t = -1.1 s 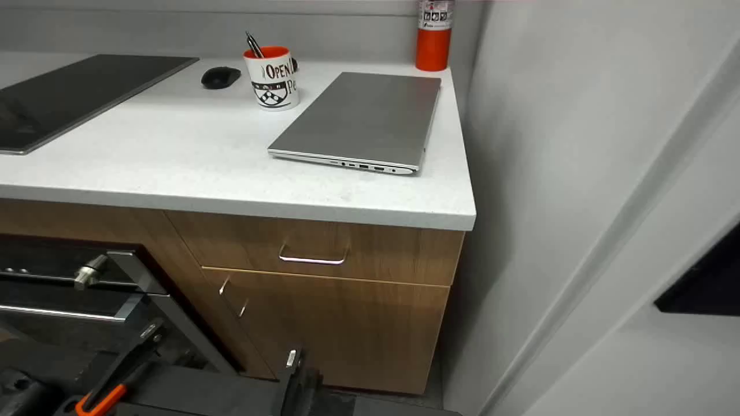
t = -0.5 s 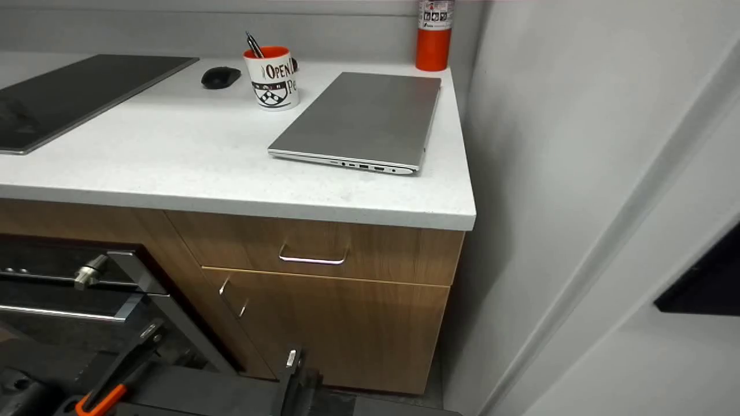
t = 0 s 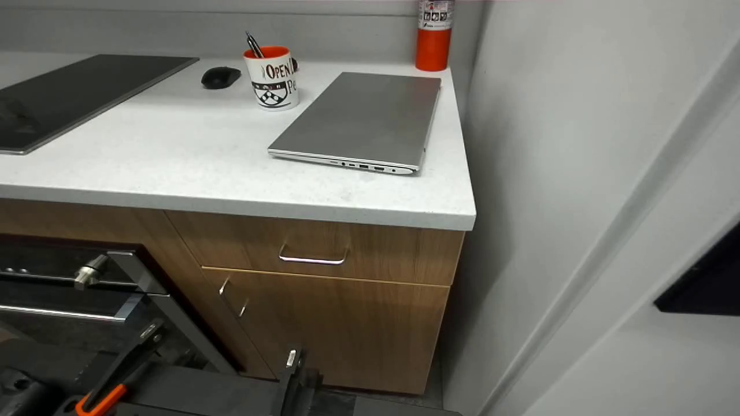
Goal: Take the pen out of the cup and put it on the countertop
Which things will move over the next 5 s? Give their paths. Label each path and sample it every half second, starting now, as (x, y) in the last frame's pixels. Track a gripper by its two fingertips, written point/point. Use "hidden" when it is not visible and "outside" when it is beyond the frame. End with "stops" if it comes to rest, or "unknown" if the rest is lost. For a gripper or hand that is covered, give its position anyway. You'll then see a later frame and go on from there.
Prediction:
gripper: outside (254, 1)/outside outside (255, 2)/outside (258, 15)/(205, 5) (270, 28)/(221, 18) (267, 27)/(219, 17) (269, 19)/(220, 10) (273, 33)/(226, 25) (260, 40)/(238, 36) (260, 34)/(255, 33)

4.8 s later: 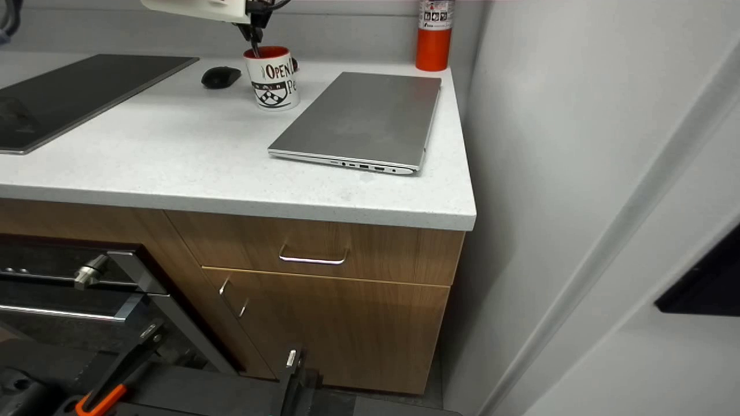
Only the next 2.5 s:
black pen: (259, 64) (261, 56) (262, 8) (169, 21) (184, 104) (199, 125)
gripper: (257, 36)/(248, 35) (265, 31)/(260, 31) outside outside (197, 79)/(191, 77) (215, 95)/(196, 91)

